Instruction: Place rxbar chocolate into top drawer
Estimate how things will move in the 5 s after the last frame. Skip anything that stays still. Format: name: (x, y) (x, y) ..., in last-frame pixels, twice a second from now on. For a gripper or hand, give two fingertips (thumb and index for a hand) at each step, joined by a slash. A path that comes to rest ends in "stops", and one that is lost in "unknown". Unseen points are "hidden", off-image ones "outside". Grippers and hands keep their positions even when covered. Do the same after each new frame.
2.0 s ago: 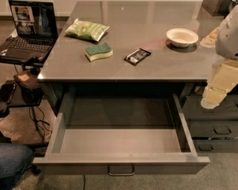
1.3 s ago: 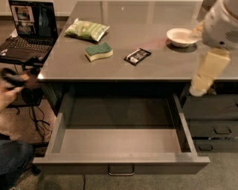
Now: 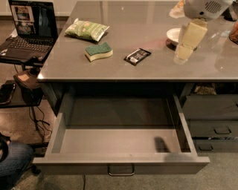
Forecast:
robot gripper: (179, 62)/(171, 14) (158, 58)/(143, 19) (149, 54)/(136, 16) (149, 52)/(139, 12) (147, 51)/(139, 13) (153, 47)/(149, 9) (159, 44)/(159, 4) (153, 50)/(153, 14) (147, 58)/(147, 25) (146, 62)/(147, 30) (143, 65)/(144, 33)
human hand: outside outside outside outside (2, 174)/(16, 174) outside outside (1, 150)/(4, 158) outside outside outside

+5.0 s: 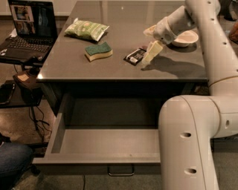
black rxbar chocolate bar: (138, 56) (138, 56) (138, 56) (137, 58) (140, 55) (151, 46) (174, 25) (185, 15) (192, 8) (198, 4) (203, 0)
robot gripper: (143, 65)/(144, 33) (141, 67)/(140, 37) (139, 67)/(136, 42) (139, 66)/(135, 47) (141, 60)/(139, 47) (150, 49)/(152, 38) (173, 30)/(177, 17) (184, 20)/(190, 6) (190, 13)/(197, 2) (194, 8)/(201, 1) (198, 2)/(205, 0)

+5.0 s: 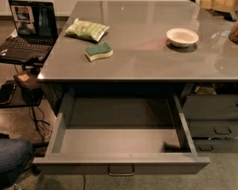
black rxbar chocolate bar: (203, 0) (187, 13) (179, 27) (170, 42) (156, 64) (143, 84) (132, 99) (131, 105) (132, 117) (131, 120) (131, 125)
robot gripper: (198, 2)/(205, 0) (183, 19)/(195, 5) (175, 35)/(186, 17) (167, 50)/(177, 32) (152, 71)/(160, 54) (139, 89)/(145, 74) (129, 103)/(132, 89) (128, 108)/(132, 95) (128, 121)/(132, 108) (127, 124)/(131, 111) (126, 128)/(130, 115)

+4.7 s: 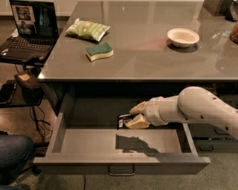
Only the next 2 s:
black rxbar chocolate bar: (131, 121) (131, 127) (131, 132) (131, 131) (132, 130)
robot gripper: (126, 125)/(131, 112) (126, 129)/(130, 117) (125, 134)/(129, 121) (125, 133)/(130, 118) (125, 132)/(131, 115)

